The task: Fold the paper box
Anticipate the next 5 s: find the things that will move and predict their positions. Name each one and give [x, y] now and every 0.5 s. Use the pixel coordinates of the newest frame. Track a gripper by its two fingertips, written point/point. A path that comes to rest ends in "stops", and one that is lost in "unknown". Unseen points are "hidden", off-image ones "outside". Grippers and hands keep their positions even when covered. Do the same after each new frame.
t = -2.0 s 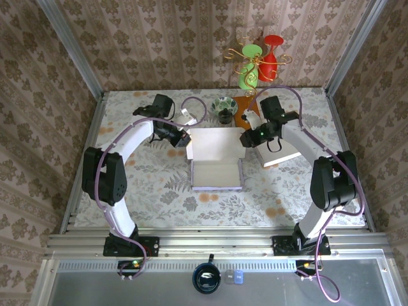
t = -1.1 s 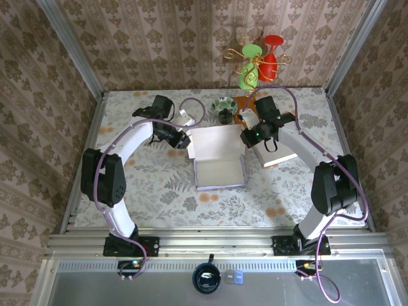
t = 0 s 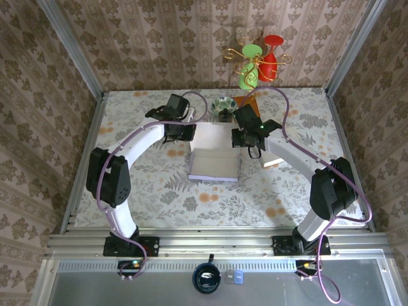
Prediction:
lavender paper box: [215, 152] [216, 148] [215, 150] [216, 154] [219, 158] [221, 162] [222, 163] [224, 161] [223, 161] [222, 162] [221, 165]
robot's left gripper: [191, 136]/[191, 136] [192, 129]/[193, 129] [193, 133]/[194, 133] [192, 141]/[192, 141] [195, 145]/[195, 145] [197, 146]/[197, 146] [197, 146]/[197, 146] [199, 146]/[199, 146] [200, 147]/[200, 147] [197, 156]/[204, 157] [190, 154]/[197, 153]
robot's right gripper: [239, 138]/[240, 138] [238, 130]/[239, 130] [238, 137]/[239, 137] [237, 146]/[237, 146] [235, 143]/[246, 146] [237, 136]/[241, 148] [233, 137]/[235, 147] [236, 141]/[236, 144] [237, 147]/[237, 148] [238, 154]/[238, 154] [238, 158]/[239, 158]

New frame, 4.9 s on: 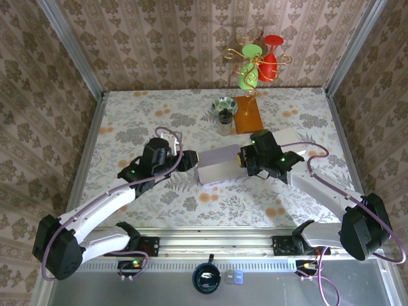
robot's left gripper: [190, 156]/[197, 155] [190, 159]/[196, 156] [195, 167]/[200, 162] [195, 171]/[200, 167] [197, 171]/[201, 168] stops
robot's right gripper: [238, 158]/[239, 158] [238, 160]/[238, 160] [240, 167]/[240, 167] [239, 167]/[239, 168] [240, 171]/[240, 171] [240, 177]/[240, 178] [253, 157]/[263, 166] [245, 162]/[256, 165] [242, 166]/[250, 168] [242, 167]/[247, 168] [243, 168]/[245, 168]

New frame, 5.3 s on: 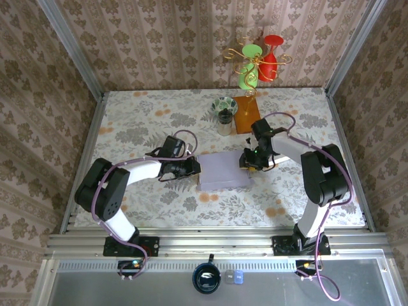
lavender paper box: [224, 170] [223, 170] [221, 168] [221, 164] [222, 165] [223, 173] [226, 177] [232, 178] [234, 176] stops
robot's left gripper: [199, 172]/[201, 171] [199, 171]/[199, 171] [197, 171]/[197, 170] [191, 164]/[196, 163] [196, 165]/[203, 176] [197, 169]/[202, 185] [201, 174]/[204, 189] [208, 173]/[210, 184] [209, 174]/[212, 183] stops
robot's right gripper: [241, 167]/[247, 169] [236, 160]/[248, 165] [226, 159]/[235, 165] [227, 154]/[231, 159] [232, 156]/[235, 163] [237, 164]/[239, 171] [238, 172]/[240, 179] [243, 173]/[245, 185] [257, 157]/[258, 173] [256, 172]/[259, 181] [246, 165]/[249, 173]

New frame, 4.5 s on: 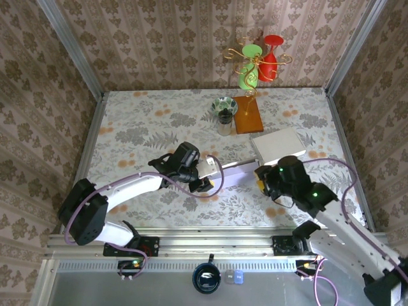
lavender paper box: [234, 175] [233, 174] [232, 173] [231, 175] [226, 175] [222, 177] stops
robot's left gripper: [210, 176]/[213, 184] [210, 176]/[213, 185] [210, 177]/[212, 187] [209, 179]/[211, 185] [204, 178]/[205, 184] [199, 180]/[200, 186] stops
robot's right gripper: [255, 172]/[258, 181] [246, 165]/[249, 173] [246, 167]/[248, 172] [247, 164]/[251, 171] [261, 149]/[267, 150] [248, 161]/[256, 158] [246, 161]/[252, 157] [244, 158]/[248, 156] [243, 159]/[246, 157] stops

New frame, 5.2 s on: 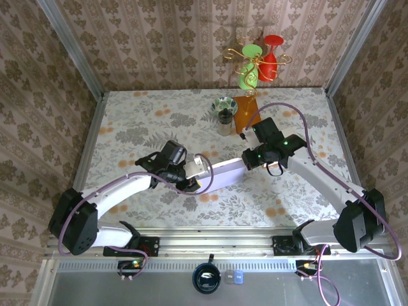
robot's left gripper: [198, 179]/[199, 185] [198, 178]/[200, 184] [197, 177]/[200, 184] [190, 169]/[198, 181] [181, 166]/[188, 171] [182, 169]/[189, 173] [182, 168]/[189, 171] [186, 169]/[189, 170] [187, 169]/[188, 170] stops

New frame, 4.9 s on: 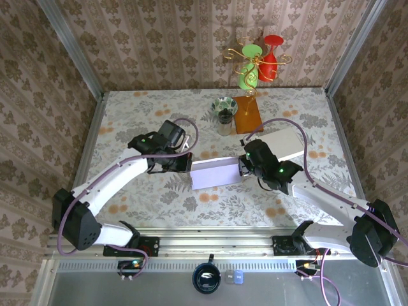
robot's right gripper: [242, 158]/[242, 158] [242, 159]/[242, 158] [242, 160]/[242, 160] [244, 159]/[256, 163] [248, 156]/[252, 171] [242, 156]/[244, 167] [243, 159]/[244, 167] [244, 164]/[245, 170] stops

